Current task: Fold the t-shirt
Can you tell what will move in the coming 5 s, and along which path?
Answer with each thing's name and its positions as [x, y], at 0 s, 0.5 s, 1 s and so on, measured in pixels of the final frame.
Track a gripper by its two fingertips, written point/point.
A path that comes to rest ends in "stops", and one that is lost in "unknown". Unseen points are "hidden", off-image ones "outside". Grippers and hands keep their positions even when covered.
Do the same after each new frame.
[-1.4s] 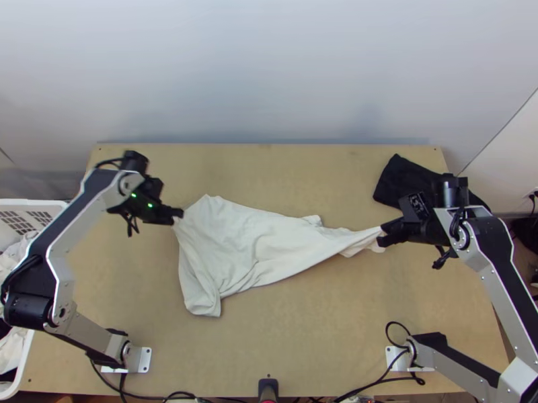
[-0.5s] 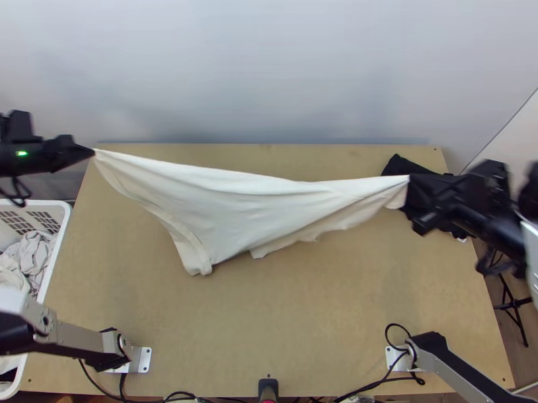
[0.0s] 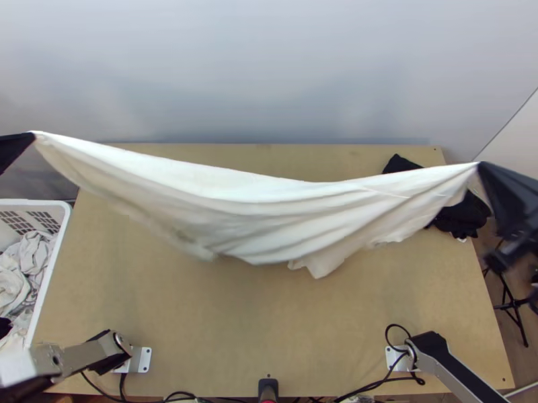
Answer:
white t-shirt: [257, 208] [266, 229] [275, 250] [278, 247] [278, 232] stops
robot's left gripper: [35, 135]/[35, 135] [56, 195]/[56, 195] [109, 205]/[109, 205] [129, 171]/[129, 171] [144, 175]/[163, 176] [166, 199]/[191, 207] [205, 262]/[224, 286] [220, 279]/[236, 305] [225, 279]/[238, 302] [219, 274]/[226, 284] [197, 269]/[199, 270]
robot's right gripper: [473, 156]/[473, 156] outside [469, 197]/[469, 197] [398, 157]/[398, 157] [361, 147]/[373, 144] [347, 170]/[372, 162] [333, 241]/[355, 224] [334, 264]/[355, 246] [337, 270]/[358, 251] [340, 273]/[360, 254] [340, 277]/[359, 258]

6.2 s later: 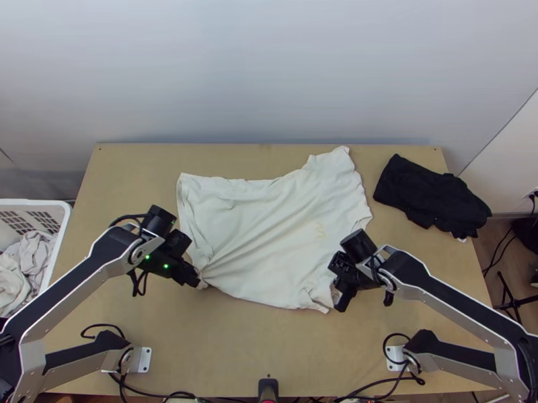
white t-shirt: [277, 233] [277, 234] [277, 234] [277, 234] [277, 234] [277, 233] [277, 228] [277, 232] [277, 247] [281, 290] [272, 274]
robot's left gripper: [194, 277]/[197, 278] [198, 275]/[210, 284] [194, 274]/[202, 281] [184, 264]/[192, 271] [197, 272]/[205, 278] [191, 268]/[194, 270] [180, 262]/[180, 262] [132, 247]/[132, 247] [78, 226]/[78, 226] [43, 224]/[43, 224] [100, 186]/[100, 186]
robot's right gripper: [333, 284]/[334, 283] [339, 285]/[340, 285] [341, 285]/[341, 285] [342, 286]/[342, 285] [342, 286]/[342, 286] [345, 287]/[345, 286] [352, 279]/[352, 279] [377, 261]/[377, 261] [428, 225]/[429, 225] outside [421, 176]/[421, 176]

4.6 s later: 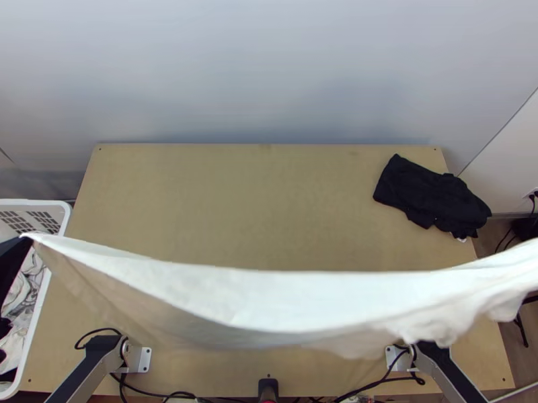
white t-shirt: [282, 301] [269, 267] [272, 255] [276, 243] [278, 243] [279, 251] stops
robot's left gripper: [37, 224]/[37, 224] [114, 177]/[114, 177] [157, 174]/[157, 174] [168, 166]/[168, 166] [174, 185]/[174, 185] [163, 197]/[163, 197] [171, 218]/[171, 218] [175, 231]/[187, 233] [155, 220]/[179, 224] [184, 265]/[204, 283] [185, 281]/[199, 307]
robot's right gripper: outside [403, 169]/[403, 169] [372, 166]/[372, 166] [355, 157]/[355, 157] [356, 176]/[356, 176] [370, 189]/[370, 189] [364, 204]/[364, 204] [356, 212]/[360, 210] [366, 218]/[384, 209] [372, 260]/[388, 244] [372, 291]/[385, 270]

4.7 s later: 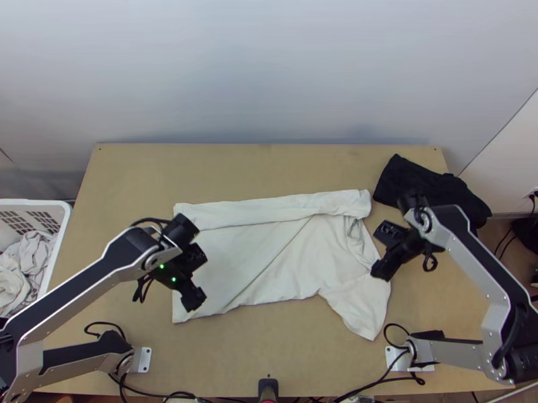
white t-shirt: [279, 254] [279, 254] [279, 254] [279, 254] [279, 254] [279, 254] [279, 254] [280, 251] [282, 247] [278, 240] [275, 232]
robot's left gripper: [188, 279]/[204, 302] [182, 281]/[195, 308] [178, 283]/[190, 309] [177, 285]/[189, 309] [177, 292]/[189, 317] [182, 295]/[193, 320] [189, 309]/[190, 311] [184, 301]/[184, 301] [176, 279]/[176, 279] [173, 258]/[173, 258] [175, 243]/[175, 243]
robot's right gripper: [370, 277]/[385, 259] [377, 294]/[390, 271] [381, 295]/[390, 278] [381, 296]/[387, 285] [380, 295]/[385, 285] [378, 292]/[384, 282] [378, 289]/[380, 285] [386, 286]/[387, 286] [385, 259]/[386, 259] [378, 229]/[378, 229] [372, 203]/[373, 203]

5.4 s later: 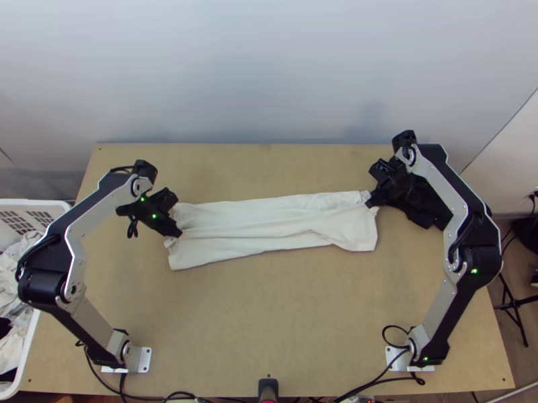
robot's left gripper: [176, 237]/[176, 237] [169, 224]/[181, 232] [149, 207]/[170, 218] [146, 224]/[169, 232] [150, 241]/[171, 243] [157, 239]/[176, 235] [160, 233]/[177, 227] [163, 229]/[179, 223] [160, 232]/[177, 225] [169, 236]/[186, 229] [180, 237]/[197, 231]
robot's right gripper: [370, 205]/[370, 205] [371, 205]/[371, 205] [372, 203]/[372, 203] [369, 204]/[384, 194] [371, 198]/[375, 195] [334, 212]/[334, 212] [327, 216]/[327, 216] stops

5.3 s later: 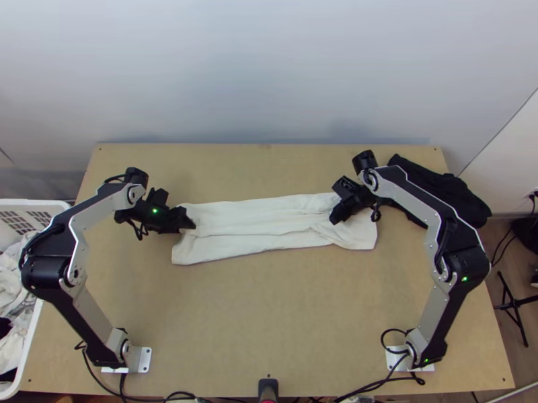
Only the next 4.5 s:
white t-shirt: [275, 227] [272, 227] [265, 228] [253, 228] [257, 227] [271, 226] [286, 224] stops
robot's left gripper: [188, 235]/[196, 231] [193, 232]/[193, 232] [169, 232]/[170, 232] [155, 232]/[156, 232] [231, 216]/[231, 215] [297, 216]/[298, 216] [311, 208]/[327, 205] [261, 208]/[281, 212] [252, 227]/[261, 230] [251, 233]/[258, 236]
robot's right gripper: [329, 219]/[329, 219] [331, 215]/[331, 215] [331, 208]/[331, 208] [334, 211]/[334, 211] [341, 221]/[341, 221] [354, 242]/[354, 242] [356, 242]/[356, 242] [354, 237]/[354, 237] [324, 216]/[324, 216] [296, 214]/[296, 214]

